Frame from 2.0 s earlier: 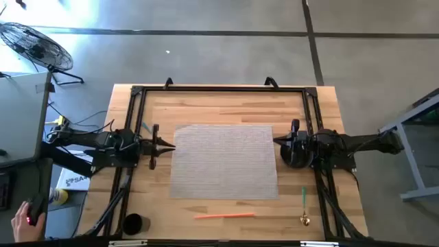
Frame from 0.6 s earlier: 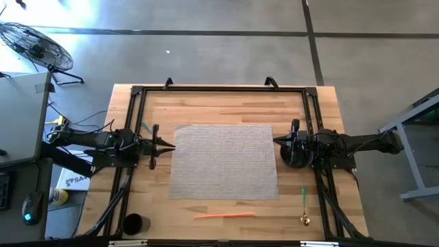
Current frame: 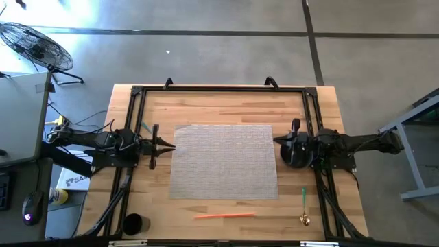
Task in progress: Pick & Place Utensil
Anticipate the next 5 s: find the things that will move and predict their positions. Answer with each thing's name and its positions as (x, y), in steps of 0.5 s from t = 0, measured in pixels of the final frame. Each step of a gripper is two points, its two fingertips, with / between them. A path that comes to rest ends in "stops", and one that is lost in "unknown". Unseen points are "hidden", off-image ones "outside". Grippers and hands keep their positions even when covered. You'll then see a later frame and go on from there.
robot's right gripper: (273, 139)/(273, 139) (281, 126)/(281, 125) (272, 128)/(272, 127) (266, 127)/(267, 126) (275, 135)/(281, 132) (278, 146)/(287, 142) (278, 159)/(287, 156) (278, 160)/(284, 158) (280, 157)/(283, 155) (280, 158)/(283, 157) (280, 154)/(282, 153)

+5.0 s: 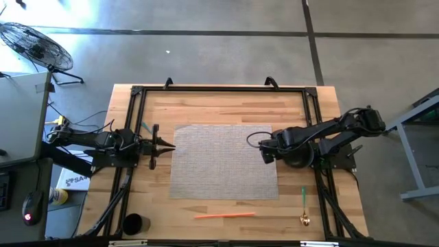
black bowl: (296, 152) (295, 149) (285, 143) (260, 145) (236, 146) (222, 149) (223, 151) stops
robot's right gripper: (280, 154)/(282, 153) (280, 153)/(280, 153) (269, 150)/(269, 150) (238, 155)/(238, 155) (227, 166)/(227, 166) (220, 167)/(220, 167) (225, 169)/(225, 168) (226, 171)/(226, 167) (232, 192)/(231, 185) (248, 211)/(247, 204) (278, 199)/(280, 193)

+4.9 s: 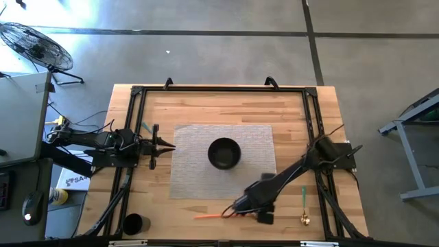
gold spoon with green handle: (304, 207) (304, 207) (304, 207) (304, 207) (304, 207) (303, 207) (300, 208) (300, 208) (296, 204) (281, 192) (249, 164)
robot's right gripper: (272, 202)/(273, 196) (296, 198)/(302, 196) (300, 207)/(307, 205) (302, 208)/(308, 206) (301, 209)/(307, 207) (300, 208)/(305, 207) (299, 206)/(300, 206) (298, 205)/(300, 205) (299, 205)/(299, 205) (283, 191)/(284, 191) (247, 162)/(248, 161)

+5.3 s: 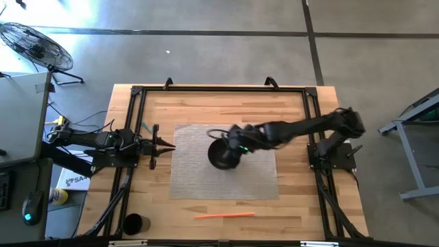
gold spoon with green handle: (229, 147) (223, 146) (222, 148) (221, 149) (221, 151) stops
robot's left gripper: (176, 148)/(175, 149) (176, 148)/(175, 149) (176, 148)/(175, 149) (176, 148)/(175, 149) (176, 148)/(175, 149) (176, 148)/(175, 149) (175, 149)/(175, 150) (174, 138)/(174, 140) (176, 129)/(176, 131) (169, 120)/(170, 120) (164, 122)/(172, 123)
robot's right gripper: (228, 149)/(228, 149) (220, 149)/(220, 149) (218, 152)/(219, 151) (217, 151)/(217, 150) (215, 153)/(216, 152) (215, 152)/(217, 147) (217, 170)/(218, 163) (219, 176)/(220, 169) (219, 173)/(219, 167) (221, 180)/(220, 173) (219, 176)/(219, 169)

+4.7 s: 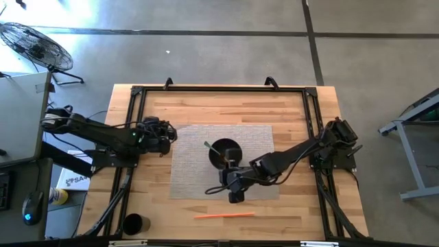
gold fork with blue handle: hidden hidden hidden hidden hidden (161, 132) (162, 133) (181, 127) (214, 130) (224, 137) (228, 144)
robot's left gripper: (166, 121)/(170, 122) (161, 126)/(168, 126) (157, 132)/(164, 131) (152, 136)/(160, 134) (158, 134)/(162, 134) (163, 135)/(163, 135) (163, 135)/(164, 135) (178, 130)/(178, 130) (213, 132)/(213, 132) (227, 148)/(227, 148) (228, 153)/(228, 153)
robot's right gripper: (220, 179)/(220, 172) (218, 177)/(218, 170) (218, 176)/(218, 170) (218, 176)/(217, 169) (216, 177)/(215, 170) (216, 177)/(216, 170) (218, 177)/(217, 171) (238, 176)/(237, 169) (248, 178)/(247, 171) stops

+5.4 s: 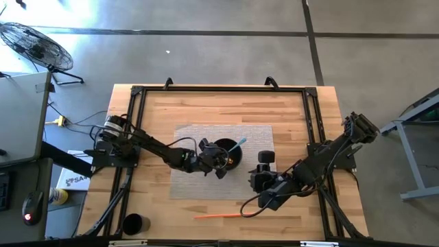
robot's left gripper: (228, 153)/(228, 153) (227, 153)/(227, 153) (225, 153)/(226, 155) (225, 161)/(226, 164) (188, 203)/(188, 207) (155, 217)/(157, 220) (137, 228)/(140, 230) (138, 226)/(145, 232) (143, 224)/(147, 230) (148, 225)/(148, 225) (159, 206)/(159, 207)
robot's right gripper: (249, 180)/(249, 173) (249, 180)/(249, 173) (249, 180)/(249, 173) (249, 180)/(249, 173) (246, 183)/(246, 176) (243, 182)/(242, 175) (237, 173)/(236, 166) stops

